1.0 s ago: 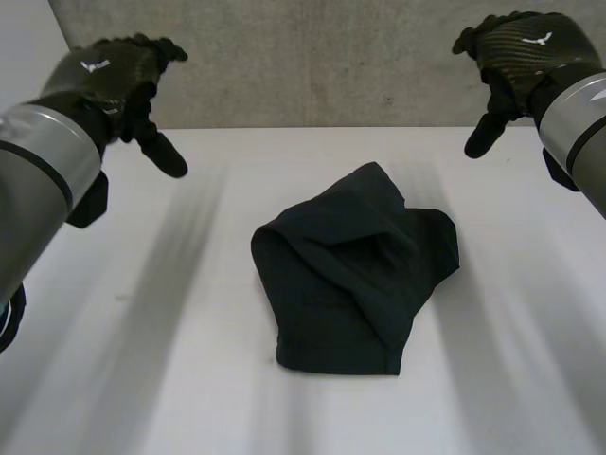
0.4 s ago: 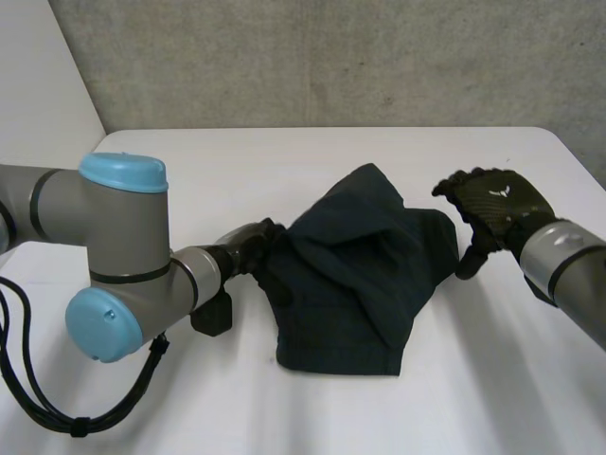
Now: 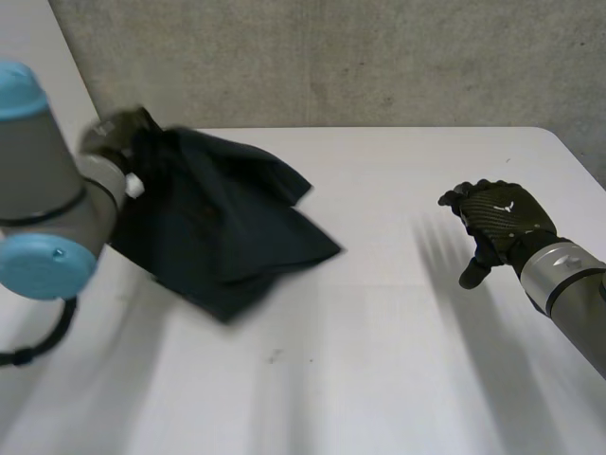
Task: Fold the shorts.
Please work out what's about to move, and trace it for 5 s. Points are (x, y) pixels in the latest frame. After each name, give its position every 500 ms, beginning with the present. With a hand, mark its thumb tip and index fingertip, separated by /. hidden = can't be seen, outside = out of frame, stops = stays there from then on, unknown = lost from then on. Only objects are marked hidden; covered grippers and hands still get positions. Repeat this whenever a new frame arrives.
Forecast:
dark shorts: (217, 218) (332, 256) (355, 264) (355, 264) (335, 223) (327, 173) (362, 210) (378, 234) (395, 257) (404, 271) (407, 267)
left robot hand: (159, 171)/(166, 137) (334, 313)/(377, 264) (305, 313)/(339, 254) (224, 278)/(239, 210) (211, 275)/(219, 205) (254, 275)/(254, 212) (304, 271)/(296, 238) (289, 270)/(286, 233) (275, 270)/(276, 228) (269, 279)/(274, 234) (279, 293)/(283, 231)
right robot hand: (464, 284)/(440, 202) (472, 281)/(451, 199) (417, 301)/(395, 238) (346, 327)/(322, 289) (316, 145)/(298, 115) (348, 52)/(334, 21) (357, 92)/(332, 55) (401, 137)/(361, 81) (444, 182)/(390, 106) (439, 208)/(395, 143) (405, 178)/(387, 150)

